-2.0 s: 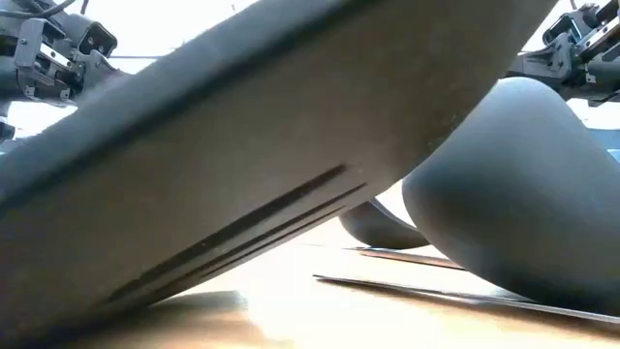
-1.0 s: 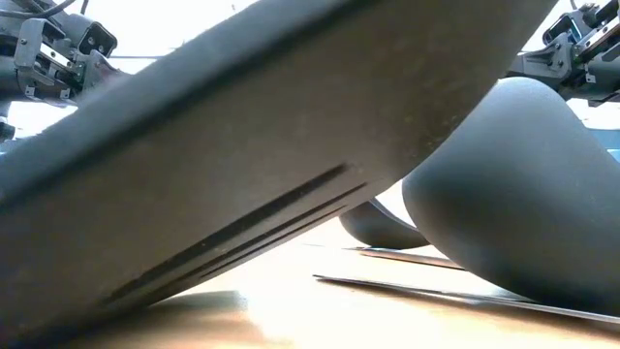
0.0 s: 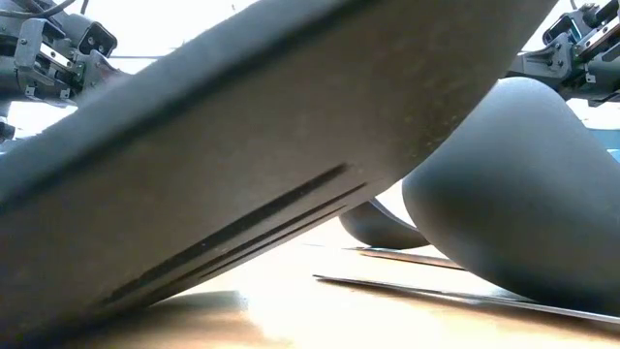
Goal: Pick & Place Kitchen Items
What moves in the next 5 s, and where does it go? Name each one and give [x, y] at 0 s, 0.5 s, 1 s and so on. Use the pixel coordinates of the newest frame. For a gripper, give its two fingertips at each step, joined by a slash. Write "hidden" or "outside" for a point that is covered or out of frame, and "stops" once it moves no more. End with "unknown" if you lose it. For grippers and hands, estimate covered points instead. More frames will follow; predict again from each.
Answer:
robot's left gripper: [161, 94]/[160, 93] [161, 94]/[160, 93] [162, 89]/[160, 88] [164, 74]/[162, 72] [168, 23]/[168, 22] [138, 64]/[138, 64] [20, 100]/[9, 95] outside outside outside outside

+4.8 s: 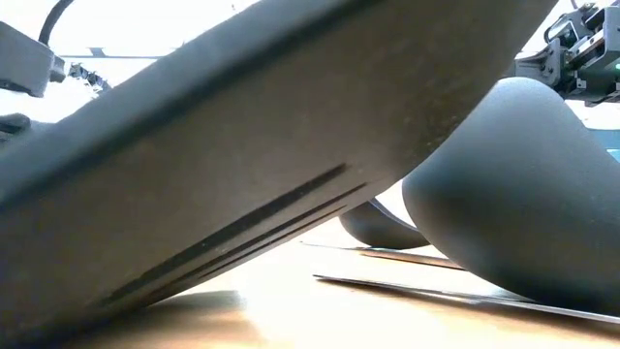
red-handled knife: hidden hidden hidden hidden [164, 19] [158, 48] hidden hidden hidden hidden hidden
robot's left gripper: outside outside outside [84, 47]/[74, 43] [133, 35]/[126, 43] [141, 53]/[132, 63] [158, 79]/[146, 87] [168, 96]/[155, 103] [167, 130]/[152, 134] [168, 149]/[154, 152] [186, 116]/[159, 127]

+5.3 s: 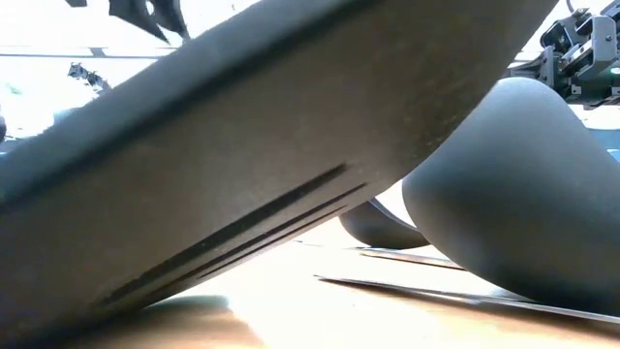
robot's left gripper: [191, 33]/[179, 36] [178, 1]/[178, 1] [173, 28]/[173, 28] [167, 49]/[167, 49] [166, 44]/[165, 44] stops
robot's right gripper: [479, 79]/[478, 80] [479, 79]/[478, 80] [479, 77]/[478, 78] [479, 78]/[478, 79] [478, 79]/[477, 80] [477, 81]/[476, 82] [478, 65]/[477, 66] [470, 63]/[470, 65] [447, 66]/[447, 67] [440, 66]/[440, 68] [404, 49]/[403, 50]

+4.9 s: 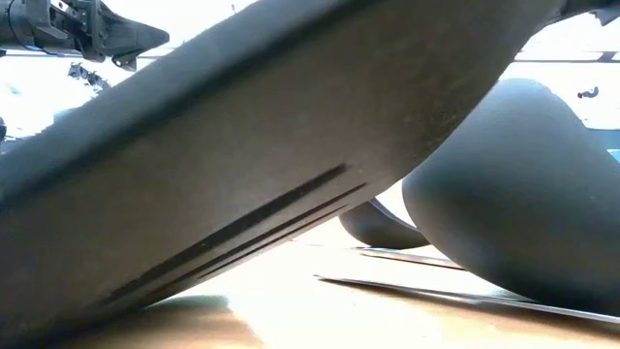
knife with light wooden handle: [552, 309] [552, 309] [552, 309] [552, 309] [552, 309] [552, 309] [552, 309] [552, 309] [552, 309] [546, 305] [542, 303]
robot's right gripper: [409, 46]/[409, 47] [404, 54]/[403, 57] [436, 69]/[428, 75] [437, 103]/[436, 104] [405, 119]/[405, 119] [428, 64]/[428, 65] outside outside outside outside outside

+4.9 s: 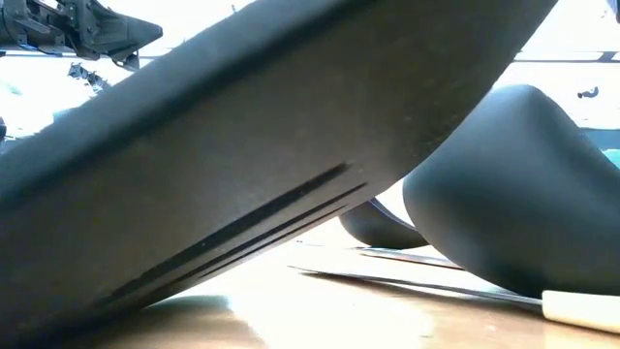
knife with light wooden handle: [541, 302] [546, 303] [551, 303] [528, 285] [539, 305] [523, 318] [525, 272] [527, 226] hidden hidden hidden
black slotted spatula: [237, 151] [237, 151] [237, 151] [237, 151] [237, 151] [237, 151] [234, 157] [230, 163] [227, 165] [225, 164] [222, 162]
robot's left gripper: [160, 35]/[159, 34] [159, 41]/[158, 40] [159, 42]/[158, 41] [159, 43]/[158, 43] stops

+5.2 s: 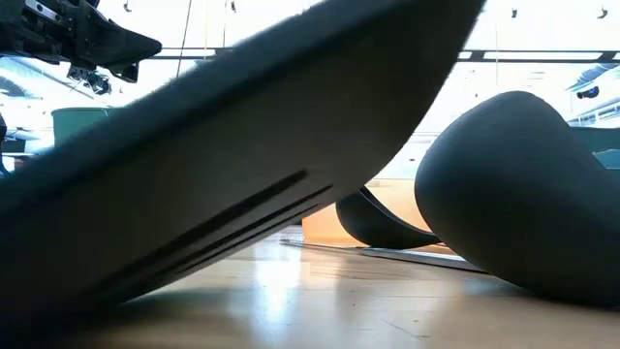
knife with light wooden handle: hidden hidden [485, 14] [479, 23] [473, 33] hidden hidden hidden hidden hidden hidden
robot's right gripper: outside outside outside [485, 31]/[481, 38] [458, 20]/[459, 26] [424, 67]/[427, 71] [406, 114]/[411, 120] [408, 147]/[415, 152] [395, 179]/[402, 182] [391, 213]/[399, 215] [391, 222]/[402, 226]

